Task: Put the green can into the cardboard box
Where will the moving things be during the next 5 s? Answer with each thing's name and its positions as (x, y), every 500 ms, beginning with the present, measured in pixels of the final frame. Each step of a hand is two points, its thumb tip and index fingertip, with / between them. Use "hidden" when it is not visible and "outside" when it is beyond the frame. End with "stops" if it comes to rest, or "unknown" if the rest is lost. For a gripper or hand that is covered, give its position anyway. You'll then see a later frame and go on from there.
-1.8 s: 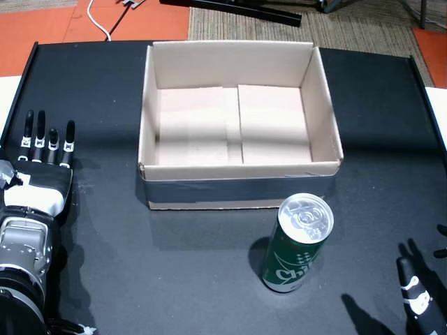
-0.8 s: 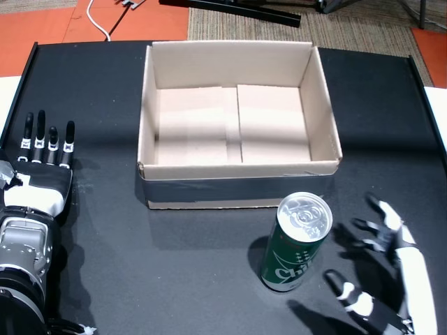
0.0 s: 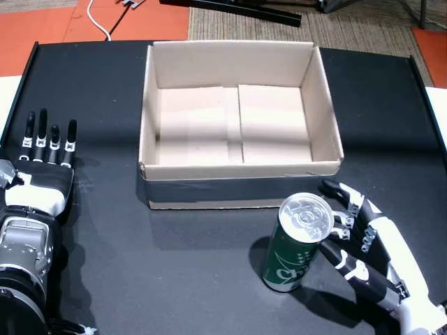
green soda can: (296, 243) (296, 243) (296, 243) (276, 237) (258, 231) (254, 229) (258, 180) (276, 61) hidden hidden hidden
open cardboard box with grey tape: (239, 126) (239, 126) (239, 126) (233, 124) (229, 122) stops
left robot hand: (0, 145)/(31, 113) (0, 145)/(31, 114) (0, 146)/(31, 117) (0, 145)/(31, 116) (0, 145)/(31, 116) (0, 146)/(30, 117) (0, 145)/(31, 116) (0, 143)/(32, 110) (0, 140)/(35, 111) (0, 136)/(41, 114) (0, 129)/(47, 113)
right robot hand: (321, 243)/(322, 182) (323, 238)/(326, 175) (282, 275)/(302, 182) (253, 243)/(250, 173) (226, 217)/(208, 168) (207, 211)/(209, 179) (197, 162)/(213, 144) (198, 46)/(223, 41) outside outside outside

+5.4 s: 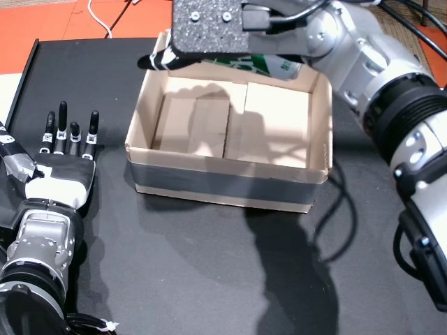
green soda can: (242, 50) (244, 58) (251, 62) (221, 96) (191, 130) (194, 128) (196, 128) (194, 127) stops
left robot hand: (0, 124)/(52, 113) (0, 125)/(52, 114) (0, 130)/(51, 111) (0, 131)/(50, 113) (0, 133)/(49, 114) (0, 133)/(48, 116) (0, 134)/(47, 121) (0, 137)/(45, 119) (0, 140)/(42, 118) (0, 144)/(38, 117) (0, 146)/(34, 118)
right robot hand: (138, 63)/(175, 33) (140, 69)/(178, 37) (145, 63)/(189, 33) (147, 60)/(188, 32) (148, 57)/(186, 31) (143, 61)/(186, 31) outside outside (390, 93)/(408, 17) (387, 182)/(427, 97) (390, 217)/(437, 135)

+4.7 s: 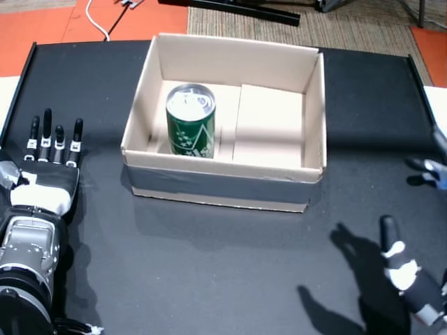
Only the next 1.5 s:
left robot hand: (0, 145)/(36, 117) (0, 146)/(32, 118) (0, 147)/(29, 119) (0, 148)/(27, 120)
right robot hand: (386, 218)/(434, 129) (393, 216)/(439, 139) (400, 214)/(443, 149) (405, 213)/(446, 157)

